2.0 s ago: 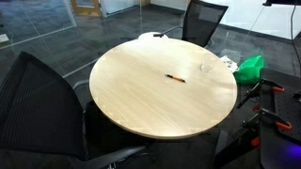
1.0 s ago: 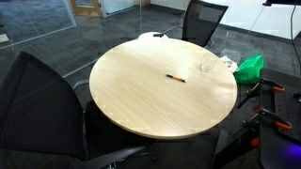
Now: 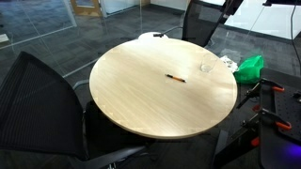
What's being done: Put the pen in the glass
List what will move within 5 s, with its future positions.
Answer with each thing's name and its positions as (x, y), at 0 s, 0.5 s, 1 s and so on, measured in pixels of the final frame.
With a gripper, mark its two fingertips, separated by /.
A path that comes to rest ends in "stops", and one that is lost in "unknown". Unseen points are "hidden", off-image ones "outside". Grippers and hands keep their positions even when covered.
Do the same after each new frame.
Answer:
orange and black pen: (176, 78) (176, 78) (176, 78) (176, 78) (176, 78) (176, 78) (176, 78) (176, 78) (175, 79) (177, 80) (179, 67)
gripper: (221, 11)/(221, 22) (219, 17)/(218, 28) (215, 27)/(214, 37) (203, 50)/(201, 61) (191, 59)/(188, 69) (183, 65)/(180, 75) (178, 71)/(175, 79) (175, 73)/(172, 80) (172, 77)/(171, 79) (173, 78)/(172, 80) (175, 66)/(174, 68)

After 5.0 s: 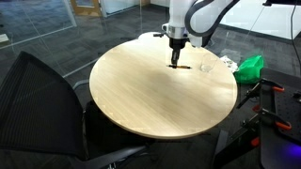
orange and black pen: (179, 67) (181, 50) (180, 49) (179, 47) (180, 43) (184, 40) (187, 39) (194, 37) hidden hidden hidden
gripper: (175, 66)/(174, 68) (176, 48)/(175, 50) (177, 47)/(176, 49) (176, 44)/(174, 45) (177, 39)/(175, 40) (185, 33)/(183, 34) (187, 33)/(185, 34) (200, 30)/(197, 30) (217, 28)/(215, 28) (222, 36)/(220, 35) (220, 42)/(218, 41)

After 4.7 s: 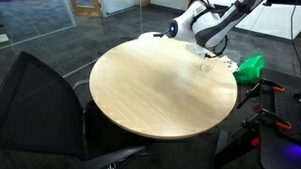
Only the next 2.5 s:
gripper: (222, 38)/(220, 37) (219, 43)/(217, 43) (218, 48)/(216, 47) (220, 50)/(212, 46) (222, 48)/(210, 43) (225, 39)/(213, 34)

